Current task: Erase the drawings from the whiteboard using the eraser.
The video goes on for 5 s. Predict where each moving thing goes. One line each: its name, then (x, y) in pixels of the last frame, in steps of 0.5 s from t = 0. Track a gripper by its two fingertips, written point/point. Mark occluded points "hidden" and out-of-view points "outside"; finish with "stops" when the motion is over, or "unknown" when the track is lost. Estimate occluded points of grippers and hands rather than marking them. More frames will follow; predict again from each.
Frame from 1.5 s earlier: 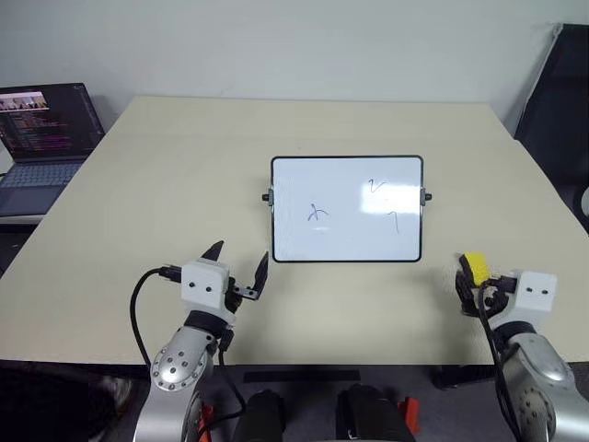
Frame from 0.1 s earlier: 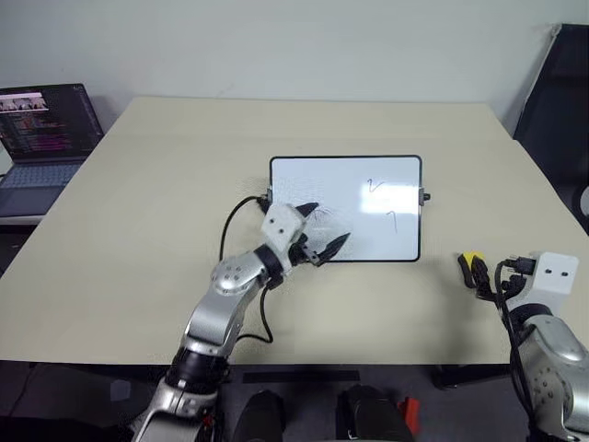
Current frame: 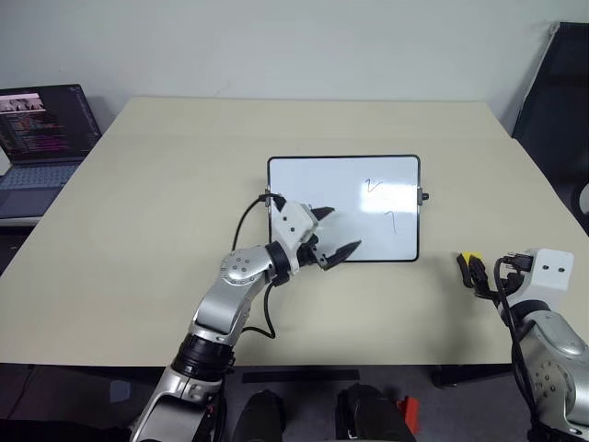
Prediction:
yellow and black eraser: (473, 268) (473, 268) (473, 268) (464, 252) (453, 232) (412, 202) (388, 207) (410, 258) (419, 219) (396, 186) (380, 195)
left gripper: (334, 209)/(361, 241) (352, 229)/(371, 266) (369, 250)/(382, 291) (359, 240)/(375, 279) (347, 228)/(366, 264) (343, 219)/(363, 254) (341, 215)/(362, 249) (340, 215)/(361, 248) (340, 206)/(362, 239) (322, 180)/(350, 211) (321, 181)/(349, 212)
right gripper: (471, 256)/(507, 264) (463, 260)/(496, 263) (455, 264)/(486, 262) (450, 244)/(474, 245) (440, 225)/(465, 228) (399, 198)/(424, 199) (376, 206)/(400, 203) (399, 260)/(421, 256) (405, 215)/(431, 217) (382, 183)/(407, 183) (368, 195)/(390, 191)

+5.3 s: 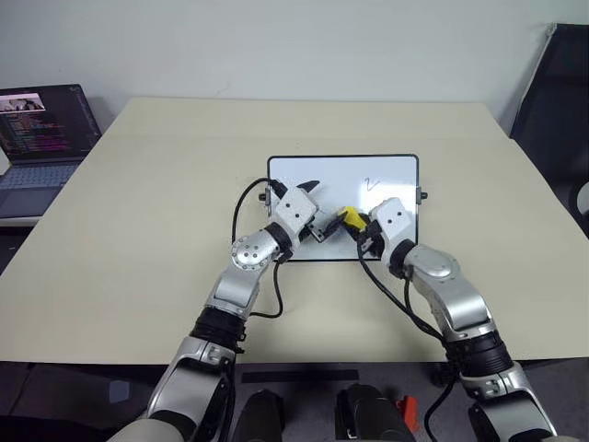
yellow and black eraser: (352, 219) (363, 204) (361, 202) (367, 197) (374, 192) (375, 193) (344, 197) (310, 203) (324, 189) (318, 209) (323, 204)
left gripper: (319, 181)/(347, 213) (318, 184)/(347, 214) (317, 187)/(346, 217) (316, 191)/(345, 220) (314, 194)/(344, 223) (298, 211)/(329, 239) (262, 235)/(298, 253) (263, 234)/(300, 250) (265, 235)/(301, 253) (268, 234)/(303, 254) (269, 236)/(304, 256)
right gripper: (341, 222)/(362, 213) (353, 207)/(373, 199) (350, 204)/(371, 197) (356, 199)/(377, 192) (363, 194)/(384, 188) (364, 193)/(387, 191) (331, 198)/(352, 190) (303, 208)/(319, 195) (317, 196)/(333, 183) (311, 215)/(326, 201) (316, 210)/(332, 197)

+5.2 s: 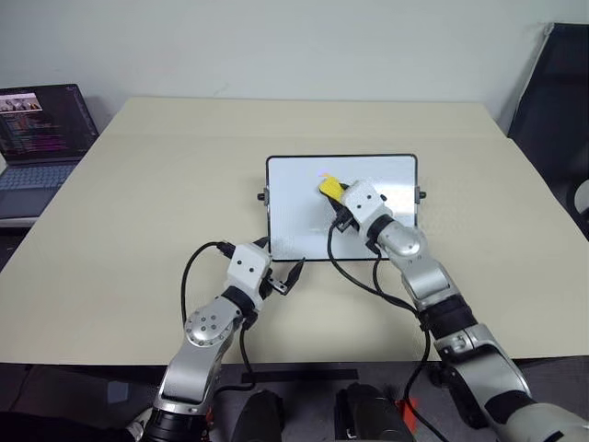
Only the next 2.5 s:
yellow and black eraser: (332, 190) (399, 198) (467, 205) (483, 233) (482, 254) (483, 266)
left gripper: (270, 237)/(305, 258) (311, 229)/(340, 259) (352, 222)/(375, 260) (361, 236)/(377, 277) (360, 244)/(372, 287) (359, 250)/(369, 293)
right gripper: (325, 195)/(341, 183) (389, 200)/(410, 194) (453, 204)/(479, 204) (464, 228)/(492, 228) (459, 248)/(490, 247) (459, 260)/(492, 258)

